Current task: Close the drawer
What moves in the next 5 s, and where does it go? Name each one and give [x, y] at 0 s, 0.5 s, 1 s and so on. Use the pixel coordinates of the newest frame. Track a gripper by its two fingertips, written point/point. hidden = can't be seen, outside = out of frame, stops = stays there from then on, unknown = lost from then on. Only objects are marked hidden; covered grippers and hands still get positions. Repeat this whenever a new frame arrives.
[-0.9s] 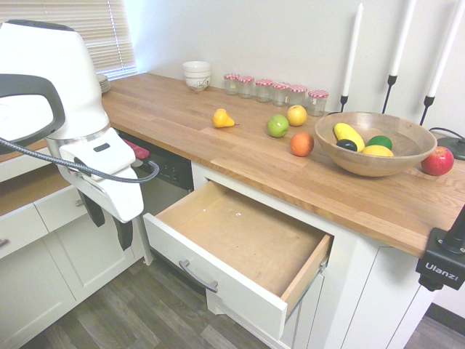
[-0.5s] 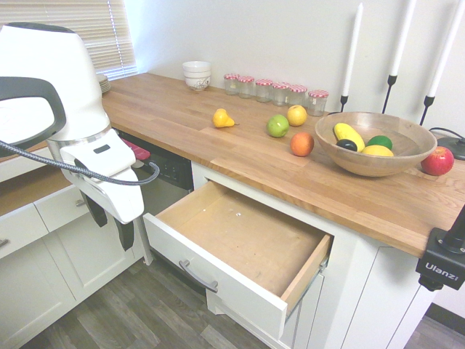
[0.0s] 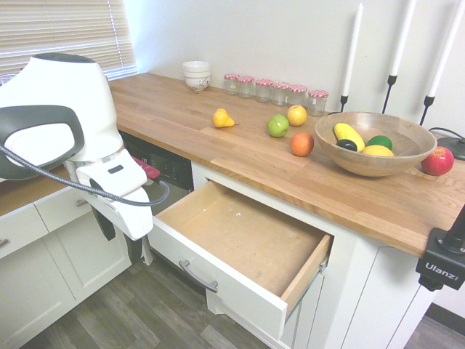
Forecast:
white wooden drawer with metal handle: [235, 252] [235, 252] [235, 252] [235, 252] [235, 252] [235, 252] [235, 252] [235, 252] [236, 251] [238, 248] [242, 244]
gripper: [137, 256]/[114, 236] [159, 281]/[138, 259] [179, 296]/[157, 274] [186, 312]/[165, 290] [202, 320]/[181, 300] [204, 313]/[182, 294] [204, 308]/[186, 292] [196, 297]/[185, 288] [190, 291]/[187, 289] [192, 289]/[192, 289] [200, 283]/[200, 283]

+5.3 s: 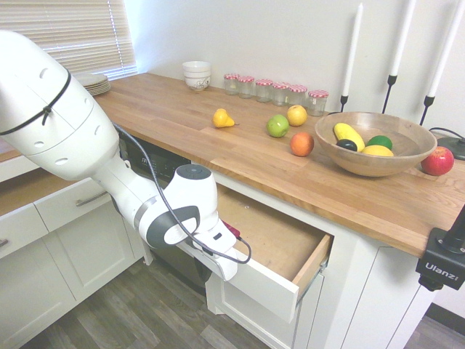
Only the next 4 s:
white wooden drawer with metal handle: [246, 239] [256, 229] [264, 219] [270, 213] [273, 210] stops
gripper: [206, 279]/[206, 279] [218, 268]/[218, 268] [228, 257]/[228, 257] [237, 249]/[237, 249] [241, 242]/[241, 242] [243, 241]/[243, 241] [243, 240]/[243, 240] [231, 238]/[225, 233] [213, 248]/[200, 238]

